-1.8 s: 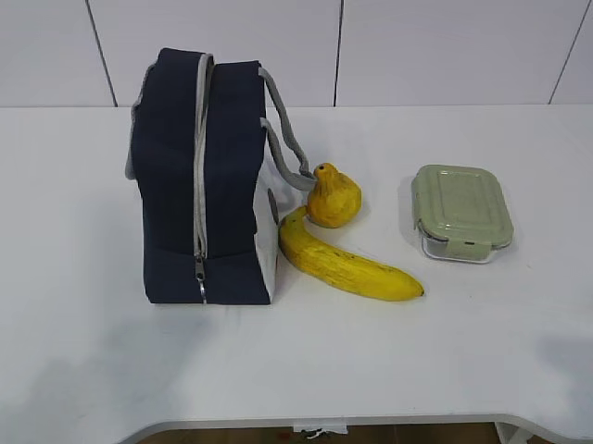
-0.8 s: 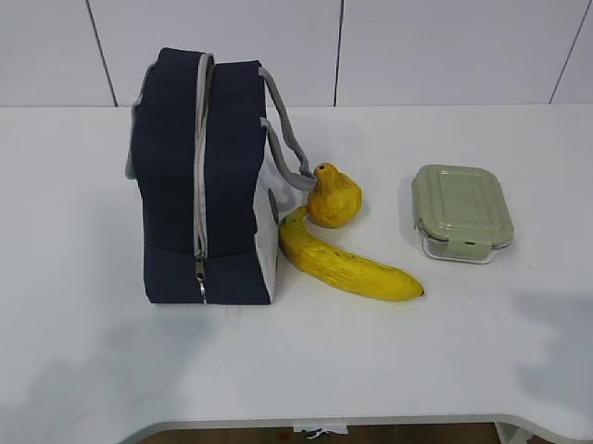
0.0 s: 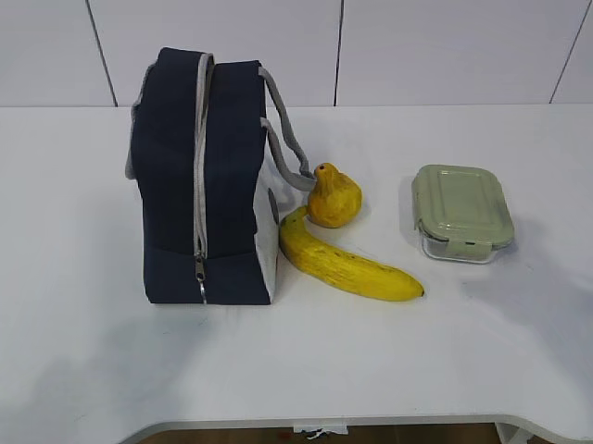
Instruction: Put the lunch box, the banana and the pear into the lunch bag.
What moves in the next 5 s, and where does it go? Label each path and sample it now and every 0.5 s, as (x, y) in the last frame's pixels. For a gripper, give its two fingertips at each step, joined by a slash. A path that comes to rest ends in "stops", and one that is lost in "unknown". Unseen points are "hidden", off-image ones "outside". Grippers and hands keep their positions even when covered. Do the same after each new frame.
green-lidded lunch box: (462, 214) (462, 214) (462, 214) (462, 214) (462, 214) (462, 214) (457, 213) (451, 213) stops
robot's right gripper: outside outside outside (581, 212)/outside (583, 189)/outside (573, 172)/(591, 209) (527, 182)/(545, 215) (490, 198)/(508, 229) (484, 189)/(500, 221) (468, 197)/(486, 227) (471, 204)/(485, 228)

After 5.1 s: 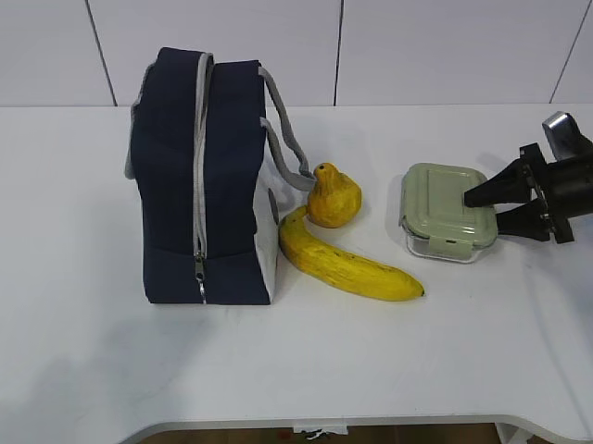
green-lidded lunch box: (448, 213) (448, 213) (448, 211) (465, 154) (420, 103) (375, 52) (325, 26) (266, 39) (230, 59) (221, 71) (212, 83)
robot's left gripper: outside outside outside outside outside outside/(2, 110) (94, 75)/(110, 53) (145, 103)/(160, 83) (165, 111)/(166, 110) stops
robot's right gripper: (471, 203)/(485, 226) (471, 203)/(483, 222) (473, 200)/(484, 220) (493, 141)/(505, 164) (509, 71)/(520, 99) outside/(434, 29) outside/(381, 18) outside/(323, 26) (267, 35)/(285, 65) (262, 18)/(278, 52) (235, 44)/(254, 75)

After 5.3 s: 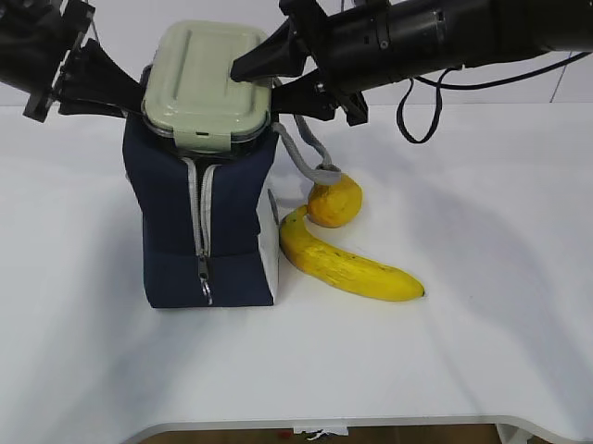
green-lidded lunch box: (208, 90) (245, 107) (207, 137) (202, 164) (197, 191) (197, 200) stops
robot's left gripper: (152, 111)/(153, 110) (142, 108)/(143, 107) (144, 102)/(145, 101) (132, 127)/(133, 126) (126, 137)/(127, 136) (126, 137)/(127, 137) (126, 137)/(127, 137) (125, 139)/(126, 138) (120, 144)/(122, 143) stops
robot's right gripper: (242, 75)/(262, 100) (273, 100)/(296, 115) (220, 128)/(244, 140) (215, 172)/(236, 185) (217, 186)/(241, 200) (218, 167)/(253, 181) (235, 108)/(273, 116) (316, 127)/(356, 118) (345, 222)/(380, 207) (342, 259)/(371, 241) (335, 277)/(363, 257)

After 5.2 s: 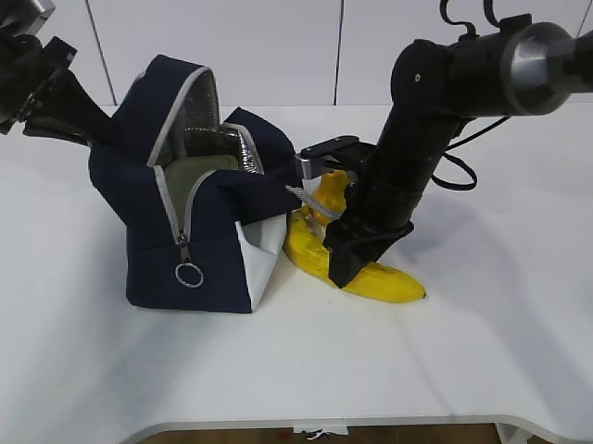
yellow banana: (349, 264) (358, 275) (344, 230) (374, 190) (415, 142) (450, 96) (349, 57) (208, 38) (207, 72) (206, 106) (203, 137)
yellow pear: (338, 199) (358, 198) stops
robot's left gripper: (120, 145)/(121, 144) (119, 145)/(121, 144) (119, 145)/(120, 145) (119, 146)/(120, 145) (119, 146)/(120, 145) (119, 146)/(120, 145) (122, 143)/(123, 142) (124, 140)/(125, 139) (125, 139)/(126, 138) (128, 135)/(129, 134) (135, 124)/(136, 123)
robot's right gripper: (338, 277)/(362, 260) (350, 281)/(363, 272) (334, 233)/(347, 225) (366, 195)/(379, 185) (414, 174)/(428, 162) (446, 102)/(464, 89) (336, 50)/(357, 50) (202, 4)/(221, 20) (178, 72)/(196, 83) (201, 125)/(218, 131) (210, 141)/(232, 145)

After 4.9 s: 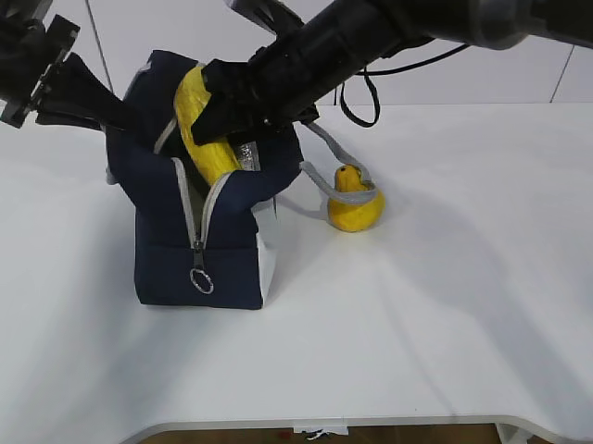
yellow banana: (206, 132) (198, 152) (197, 165) stops
robot's left gripper: (133, 128)/(133, 127) (136, 124)/(137, 123) (132, 130)/(132, 129) (129, 134)/(130, 133) (129, 134)/(130, 133) (129, 134)/(130, 133) (127, 137)/(128, 136) (126, 138)/(127, 137) (125, 139)/(126, 138) (124, 141)/(125, 140) (122, 143)/(123, 142)
robot's right gripper: (206, 135)/(227, 140) (215, 150)/(245, 155) (264, 105)/(297, 102) (349, 82)/(384, 73) (376, 137)/(407, 129) (342, 152)/(372, 150) (333, 155)/(363, 154) (333, 156)/(363, 154) (329, 162)/(359, 161) (336, 181)/(366, 178) (349, 170)/(367, 168)

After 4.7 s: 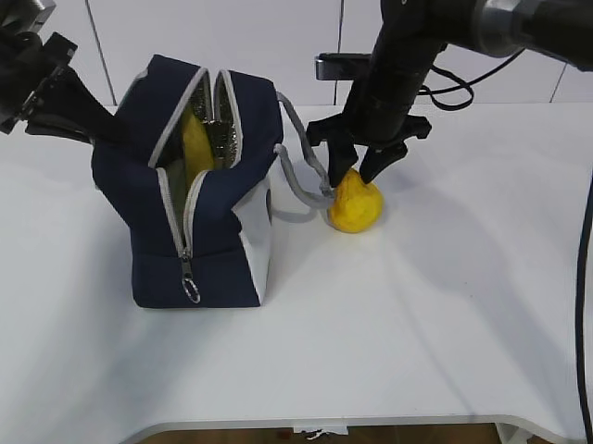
navy lunch bag: (195, 179) (195, 179) (196, 179) (198, 178) (203, 172) (202, 173) (204, 173) (205, 174) (223, 173) (292, 170) (318, 171)
yellow pear: (355, 202) (358, 183) (298, 126) (239, 73) (213, 106) (198, 146) (200, 149) (202, 152) (203, 154) hidden hidden
robot's left gripper: (122, 143)/(123, 142) (122, 143)/(123, 142) (122, 143)/(123, 142) (132, 129)/(133, 128) (148, 98)/(149, 97) (147, 102)/(147, 101) (144, 108)/(145, 107) (144, 108)/(145, 107) (190, 103)/(191, 102) (280, 104)/(281, 103) (281, 113)/(294, 93)
robot's right gripper: (337, 180)/(365, 178) (353, 154)/(371, 152) (359, 43)/(380, 43) (254, 33)/(273, 42) (224, 71)/(241, 79) (218, 66)/(257, 82) (258, 101)/(296, 109) (268, 132)/(291, 137) (294, 106)/(294, 106) (346, 83)/(346, 83) (338, 89)/(362, 87)

